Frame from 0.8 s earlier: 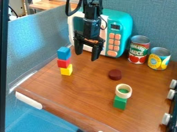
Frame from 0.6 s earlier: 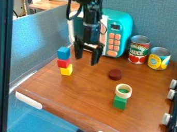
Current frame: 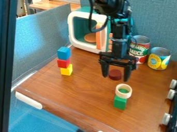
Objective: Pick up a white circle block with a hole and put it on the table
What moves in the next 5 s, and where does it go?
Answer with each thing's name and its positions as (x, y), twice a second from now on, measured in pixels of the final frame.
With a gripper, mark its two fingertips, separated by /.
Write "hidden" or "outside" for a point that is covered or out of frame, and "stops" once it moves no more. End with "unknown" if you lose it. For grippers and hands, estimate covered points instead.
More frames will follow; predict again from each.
white wooden ring: (124, 91) (124, 91) (124, 91) (125, 92) (126, 92) (124, 91) (116, 84) (107, 77) (96, 77) (83, 85) (80, 90)
black robot gripper: (105, 77)/(126, 81) (113, 78)/(134, 83) (117, 82)/(139, 87) (115, 88)/(137, 95) (116, 91)/(136, 96) (115, 90)/(133, 94) (106, 83)/(124, 87) (98, 75)/(115, 79) (87, 75)/(104, 79) (74, 85)/(90, 88) (72, 89)/(88, 91)

